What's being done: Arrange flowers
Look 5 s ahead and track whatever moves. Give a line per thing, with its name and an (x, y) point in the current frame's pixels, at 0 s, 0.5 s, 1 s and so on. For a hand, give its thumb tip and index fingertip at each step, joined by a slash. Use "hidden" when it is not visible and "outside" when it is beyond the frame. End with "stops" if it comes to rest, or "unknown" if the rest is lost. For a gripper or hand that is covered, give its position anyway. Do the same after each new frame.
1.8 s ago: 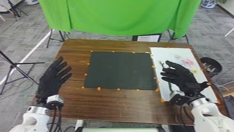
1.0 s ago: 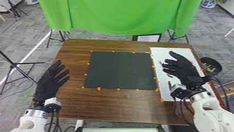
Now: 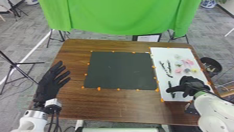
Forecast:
right hand: (167, 91)/(181, 87) (167, 94)/(178, 89) (168, 97)/(176, 92) (168, 96)/(174, 91) (169, 94)/(173, 90) (169, 93)/(173, 89) (169, 91)/(173, 88) (168, 89)/(173, 87) (167, 91)/(173, 88) (166, 93)/(173, 89) (165, 94)/(172, 90)

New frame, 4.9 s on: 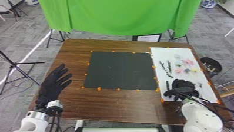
small leafy green sprig: (169, 89) (169, 90) (167, 90) (163, 89) (160, 88) (160, 91) (159, 91) (159, 91) hidden hidden hidden
left hand: (64, 65)/(67, 70) (64, 65)/(68, 70) (64, 65)/(67, 70) (64, 65)/(67, 70) (64, 65)/(67, 70) (64, 64)/(67, 70) (65, 64)/(68, 69) (65, 64)/(68, 69) (64, 65)/(68, 70) (55, 63)/(58, 69) (46, 61)/(50, 67)
right hand: (165, 94)/(173, 90) (166, 94)/(171, 91) (165, 92)/(168, 90) (160, 85)/(165, 84) (157, 80)/(165, 79) (156, 85)/(167, 84) (155, 88)/(163, 87) (154, 90)/(159, 89) (152, 89)/(156, 87) (142, 78)/(146, 76) (122, 71)/(126, 68)

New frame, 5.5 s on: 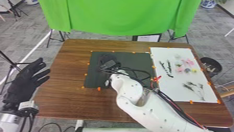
branched sprig with thin stems: (195, 89) (195, 89) (195, 89) (195, 89) (195, 89) (195, 89) (195, 89) (195, 89) (195, 89) (195, 89) (194, 84)
left hand: (41, 59)/(45, 65) (44, 58)/(48, 63) (46, 58)/(50, 64) (48, 57)/(52, 63) (49, 57)/(52, 63) (47, 60)/(50, 66) (46, 62)/(49, 68) (47, 63)/(50, 69) stops
right hand: (98, 69)/(101, 66) (97, 78)/(99, 76) (98, 83)/(100, 79) (99, 83)/(101, 80) (96, 82)/(99, 78) (110, 69)/(118, 64) (145, 61)/(156, 56) (185, 72)/(196, 68) (194, 87)/(202, 84) (196, 91)/(203, 87) (194, 86)/(198, 84)

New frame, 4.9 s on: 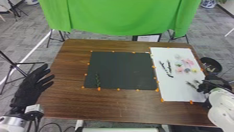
branched sprig with thin stems: (197, 88) (181, 69) (146, 59) (121, 76) (117, 78) stops
left hand: (46, 65)/(50, 70) (46, 65)/(50, 71) (46, 66)/(50, 72) (49, 66)/(52, 72) (51, 65)/(54, 71) (52, 65)/(55, 70) (52, 65)/(55, 70) (50, 66)/(54, 72) stops
right hand: (197, 90)/(201, 88) (181, 71)/(184, 69) (147, 59)/(151, 58) (123, 80)/(125, 78) (118, 84)/(120, 81) (117, 83)/(120, 80) (115, 79)/(120, 76) (124, 64)/(134, 60) (151, 60)/(161, 58) (160, 65)/(169, 64) (162, 69)/(169, 67)

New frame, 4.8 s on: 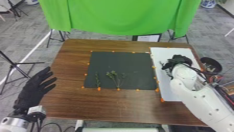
forked dark green sprig: (167, 69) (167, 69) (165, 67) (163, 64) (153, 63) (140, 75) (137, 79) stops
right hand: (162, 69)/(170, 66) (163, 71)/(168, 69) (162, 70)/(166, 68) (161, 65)/(164, 64) (151, 64)/(155, 64) (139, 79)/(142, 77) (137, 84)/(140, 81) (135, 83)/(141, 79) (147, 69)/(155, 65) (171, 66)/(176, 62) (177, 76)/(179, 71)

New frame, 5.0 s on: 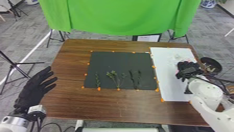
pink flower: (179, 71) hidden hidden hidden hidden hidden hidden (95, 81) stops
left hand: (50, 67)/(53, 73) (50, 67)/(53, 73) (44, 62)/(48, 67) (42, 58)/(46, 63) (46, 55)/(49, 61) (48, 54)/(51, 60) (49, 54)/(52, 60) (47, 57)/(51, 63) (45, 60)/(48, 66) stops
right hand: (177, 76)/(179, 71) (175, 73)/(178, 70) (152, 64)/(152, 61) (109, 66)/(108, 62) (87, 77)/(85, 73) (86, 80)/(83, 75) (88, 80)/(85, 73) (90, 76)/(85, 66) (103, 77)/(99, 70) (108, 83)/(106, 78) (106, 87)/(104, 82)

